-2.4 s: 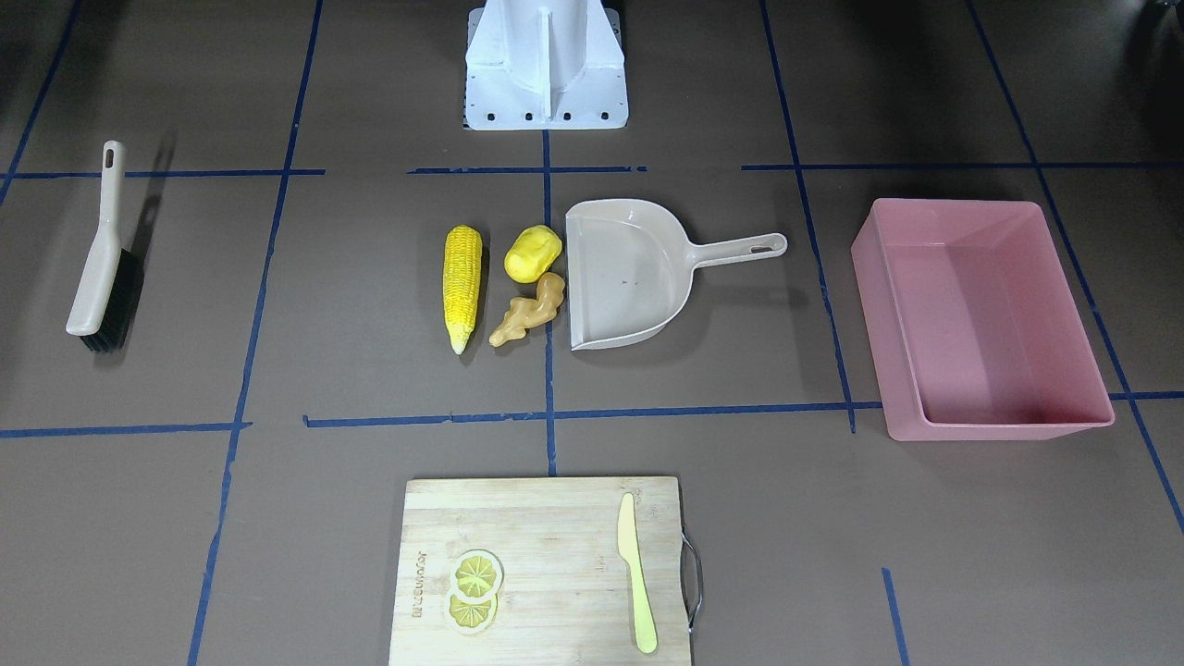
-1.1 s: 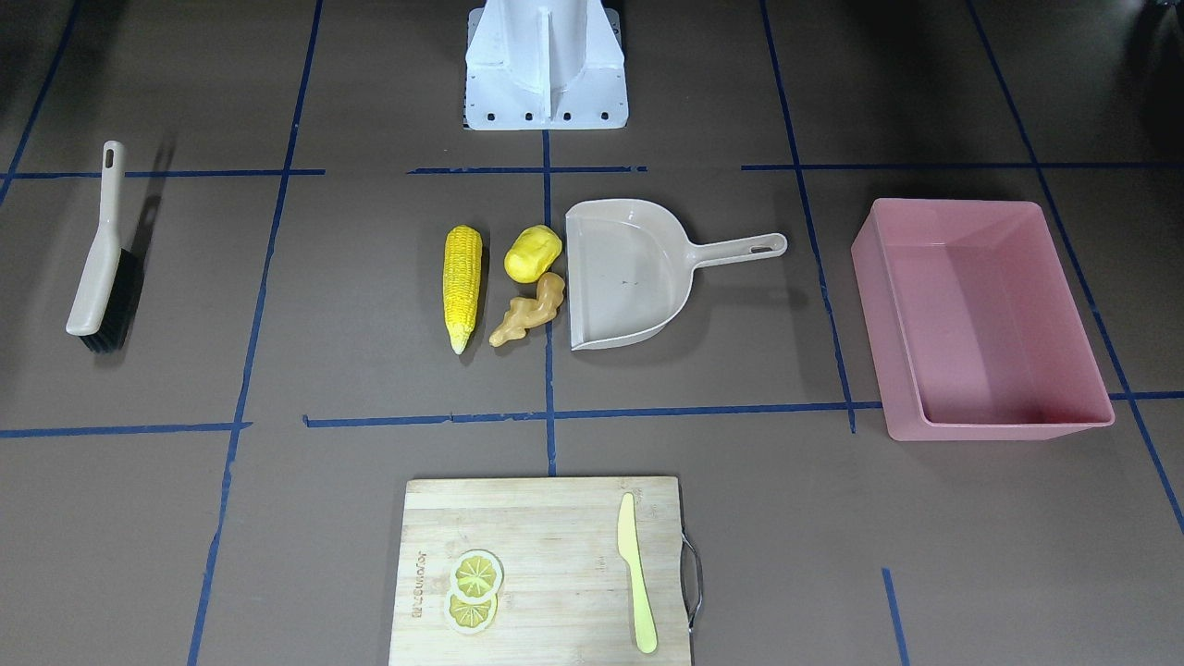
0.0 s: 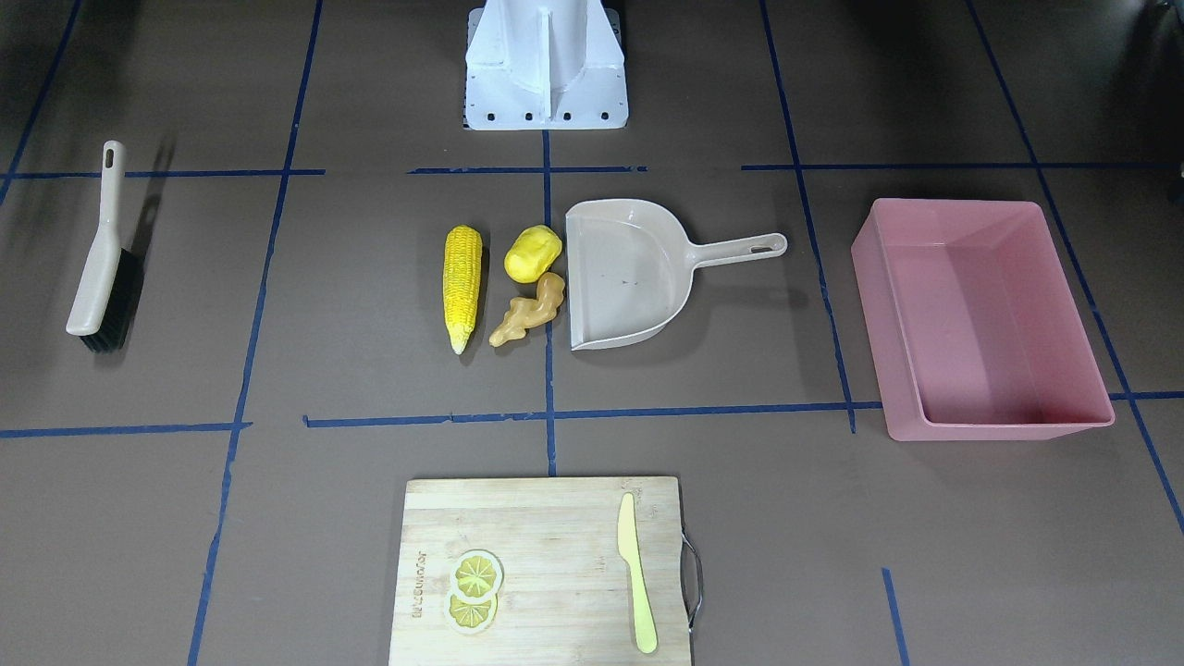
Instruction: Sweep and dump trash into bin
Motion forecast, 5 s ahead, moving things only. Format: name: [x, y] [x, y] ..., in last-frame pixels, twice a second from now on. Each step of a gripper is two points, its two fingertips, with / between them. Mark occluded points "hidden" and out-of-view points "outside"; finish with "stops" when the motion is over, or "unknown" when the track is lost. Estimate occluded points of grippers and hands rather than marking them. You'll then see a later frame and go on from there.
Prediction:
white hand brush with black bristles: [104, 265] [104, 265] [104, 265] [104, 265] [104, 265] [104, 265] [104, 265] [103, 264] [104, 260] [113, 254] [132, 251]
robot's left gripper: outside/[1180, 204] [1110, 222]/[1027, 175] [1021, 219]/[949, 165] [973, 219]/[909, 162] [970, 222]/[907, 165] [970, 222]/[907, 166] [970, 222]/[907, 166] [970, 222]/[907, 166] [968, 220]/[905, 164] [914, 215]/[859, 155] [827, 214]/[796, 150]
robot's right gripper: outside outside outside [84, 224]/[18, 223] [131, 214]/[70, 210] [141, 217]/[83, 212] [141, 218]/[98, 214] [142, 217]/[109, 214] [134, 214]/[118, 212] [143, 205]/[126, 205] [173, 193]/[156, 194]

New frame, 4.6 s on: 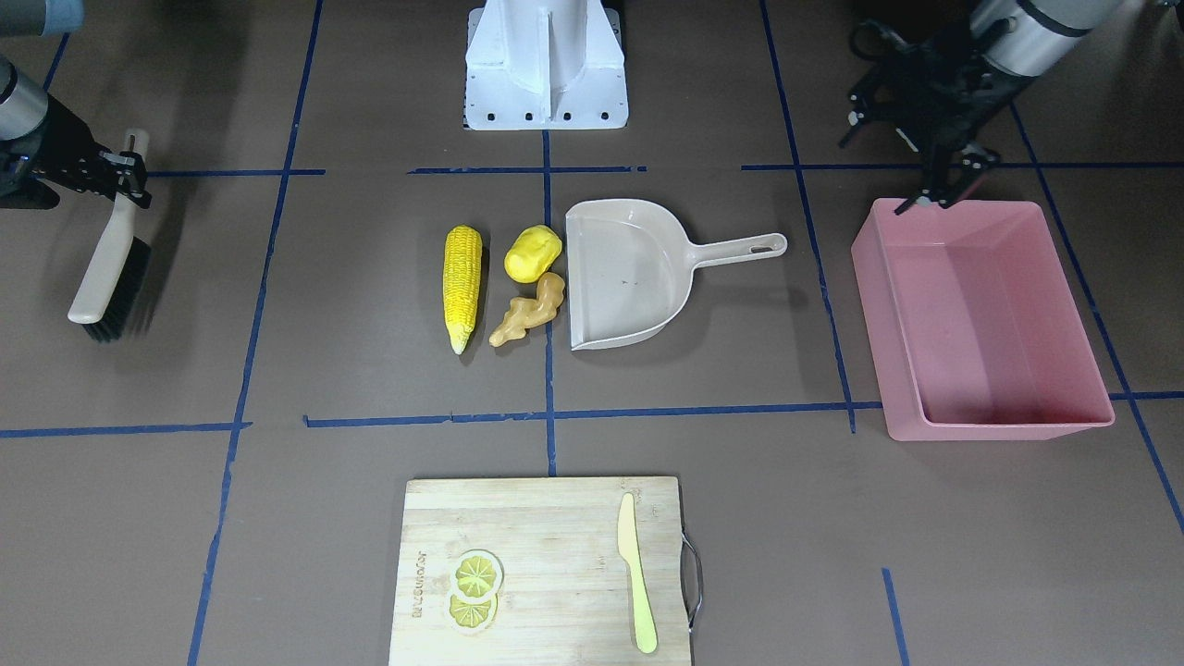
white hand brush with black bristles: [115, 253] [135, 250] [156, 247] [177, 244] [178, 245] [177, 246] [176, 246] [177, 245] [178, 244] [186, 242] [238, 235]
robot's left gripper: [899, 214]/[848, 152] [816, 220]/[787, 156] [755, 271]/[739, 211] [740, 287]/[728, 228] [732, 290]/[721, 233] [733, 292]/[723, 236] [732, 292]/[721, 236] [728, 280]/[723, 249] [738, 280]/[733, 261] [744, 269]/[740, 250] [732, 266]/[729, 247]
robot's right gripper: [147, 204]/[130, 204] [176, 192]/[158, 192] [199, 187]/[181, 187] [210, 187]/[192, 188] [212, 188]/[195, 190] [212, 189]/[194, 190] [211, 189]/[194, 190] [208, 190]/[190, 191] [210, 187]/[192, 188] [218, 185]/[200, 186] [254, 188]/[236, 189]

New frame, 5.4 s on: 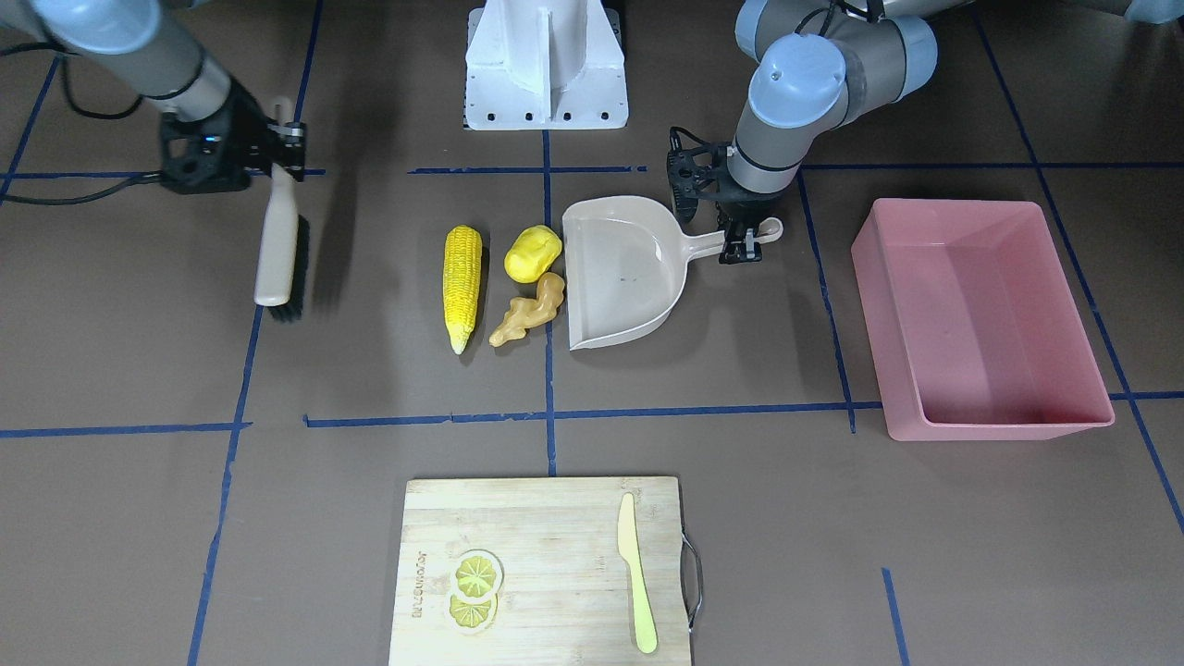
white hand brush with black bristles: [281, 229] [336, 234] [391, 239] [428, 238] [489, 232] [537, 228] [563, 225] [588, 222] [581, 223] [573, 223] [560, 223]
white dustpan: [635, 266] [635, 268] [635, 270] [632, 270] [627, 269] [623, 268] [618, 268] [614, 268] [609, 268] [603, 267] [599, 266]
yellow corn cob: [462, 285] [462, 285] [462, 285] [468, 285] [519, 283] [561, 277] [579, 271] [594, 265] [576, 265] [558, 265] [547, 265]
yellow lemon-like toy: [533, 253] [533, 253] [533, 253] [533, 253] [578, 249] [613, 249] [623, 254] [632, 259] [626, 259] [619, 259] [613, 259]
tan ginger root: [529, 311] [529, 311] [529, 311] [529, 311] [544, 328] [566, 333] [589, 322] [610, 313] [601, 313] [591, 314] [585, 315]
robot's left gripper: [724, 264]/[720, 245] [722, 264]/[719, 245] [725, 267]/[721, 248] [721, 268]/[718, 249] [714, 267]/[711, 248] [710, 268]/[707, 249] [703, 268]/[700, 250] [700, 267]/[698, 248] [698, 264]/[695, 246] [689, 263]/[686, 244] [687, 274]/[684, 255]
robot's right gripper: [308, 176]/[291, 177] [380, 169]/[362, 170] [409, 184]/[392, 184] [448, 183]/[431, 183] [510, 180]/[493, 181] [563, 171]/[546, 172] [595, 166]/[578, 167] [597, 161]/[580, 162] [583, 166]/[565, 167] stops

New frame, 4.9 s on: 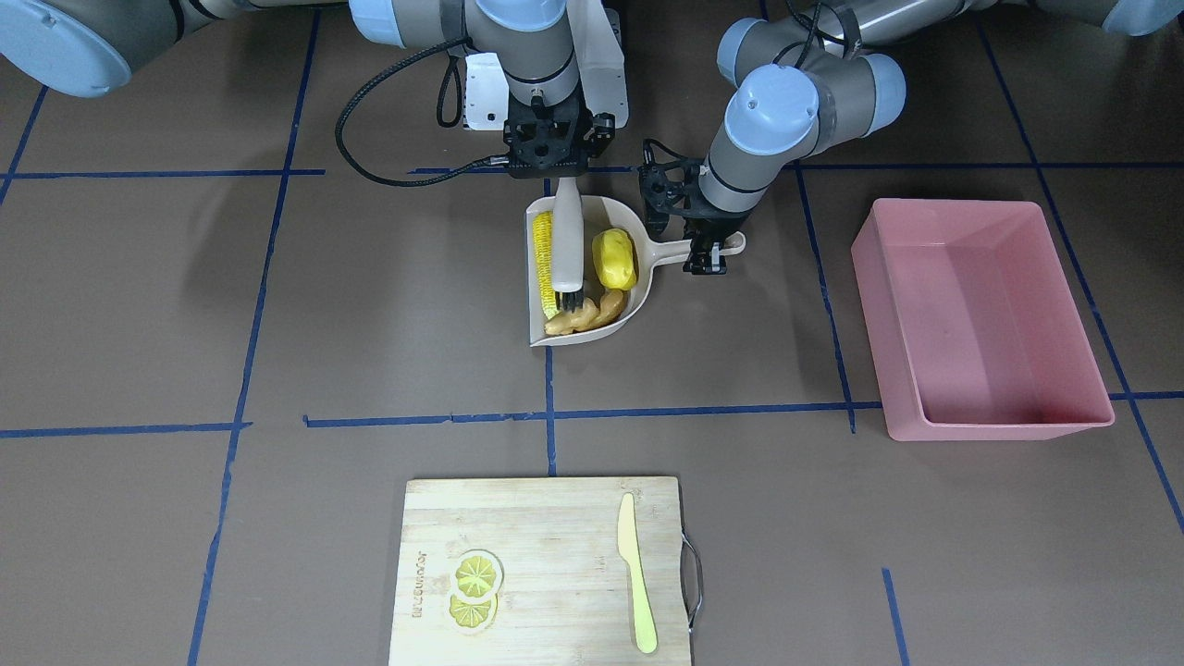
white hand brush with black bristles: [568, 224] [539, 223] [511, 221] [465, 219] [361, 212] [277, 224] [226, 235] [211, 239] [200, 242] stops
white dustpan: [599, 266] [597, 266] [594, 265] [602, 265] [648, 268] [709, 222] [819, 193] [987, 194] [1123, 193] [1143, 197] [1158, 207]
yellow corn cob: [546, 265] [552, 265] [558, 265] [574, 266] [626, 271] [687, 226] [803, 197] [982, 200] [1125, 200] [1146, 206] [1164, 217]
yellow lemon-like toy: [614, 259] [612, 259] [609, 259] [618, 259] [669, 259] [730, 209] [839, 173] [1004, 166] [1136, 159] [1156, 164] [1175, 175]
tan ginger root: [585, 314] [586, 315] [587, 316] [602, 317] [664, 321] [737, 275] [779, 244] hidden hidden hidden hidden
robot's left gripper: [688, 274]/[685, 255] [682, 268]/[679, 249] [678, 267]/[675, 248] [689, 281]/[685, 261] [740, 277]/[735, 256] [814, 211]/[804, 188] [930, 153]/[914, 131] [1095, 135]/[1070, 118] [1173, 111]/[1146, 99] outside/[1162, 98] outside
robot's right gripper: [582, 166]/[564, 167] [568, 153]/[549, 155] [536, 151]/[517, 152] [484, 161]/[465, 161] [395, 152]/[374, 151] [297, 170]/[276, 170] [244, 184]/[221, 185] [237, 186]/[215, 186] stops

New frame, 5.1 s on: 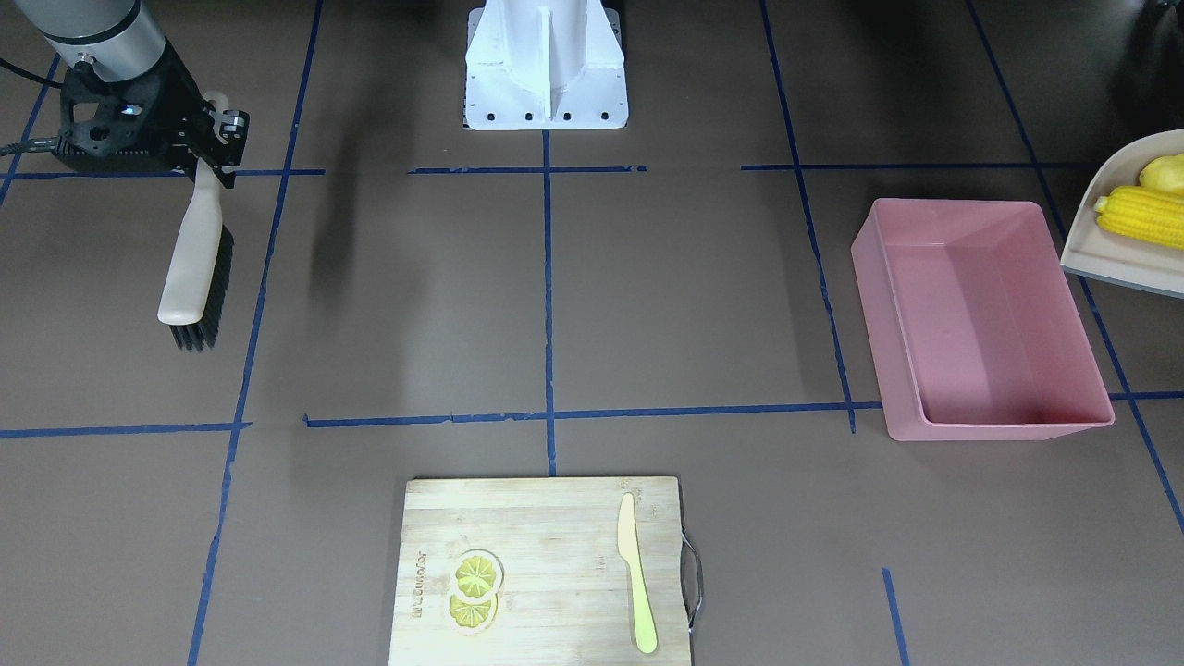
white hand brush with black bristles: [198, 242] [196, 241] [193, 240] [191, 240] [184, 239] [167, 240] [136, 250] [106, 260] [94, 271] [83, 281] [83, 282]
white dustpan: [1162, 209] [1145, 217] [1149, 206] [1154, 192] [1152, 184] [1123, 192] [1064, 209] [1005, 226] [952, 237] [900, 246] [847, 241]
yellow corn cob: [1169, 220] [1131, 268] [1048, 299] [960, 327] [906, 344] stops
yellow lemon-like toy: [1180, 178] [1144, 198] [1080, 246] [1012, 298] [976, 335] [986, 344] stops
robot's left gripper: outside outside outside outside outside outside outside/[1158, 104] [1107, 130]/[1076, 120] [1045, 155]/[1018, 143] [1018, 164]/[992, 150] [967, 167]/[946, 151]
robot's right gripper: [234, 185]/[212, 185] [233, 184]/[210, 184] [229, 184]/[206, 184] [226, 184]/[203, 184] [225, 185]/[202, 185] [200, 180]/[177, 180] [167, 182]/[146, 183] [137, 207]/[118, 207] [123, 226]/[105, 226] [119, 230]/[102, 229] [121, 234]/[92, 232]

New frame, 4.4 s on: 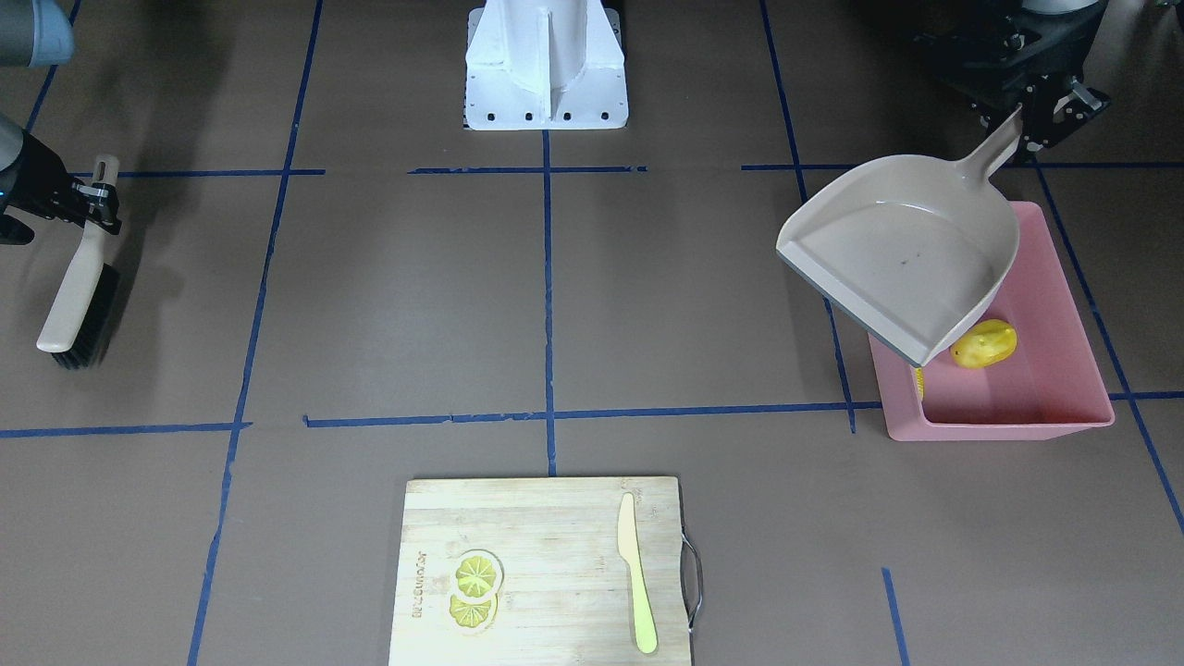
white dustpan: [906, 246] [853, 242] [800, 238] [751, 249] [702, 265] [664, 276] [649, 278] [642, 281] stops
robot's left gripper: [1021, 164]/[995, 150] [973, 166]/[951, 151] [918, 179]/[900, 162] [858, 218]/[847, 199] [783, 252]/[777, 232] [759, 281]/[755, 261] [741, 285]/[737, 265] [733, 284]/[730, 265] [732, 291]/[727, 257] [741, 296]/[730, 238] [799, 247]/[775, 187]
robot's right gripper: [120, 229]/[102, 229] [121, 234]/[93, 232] [117, 240]/[53, 234] [59, 259]/outside [41, 264]/outside stops

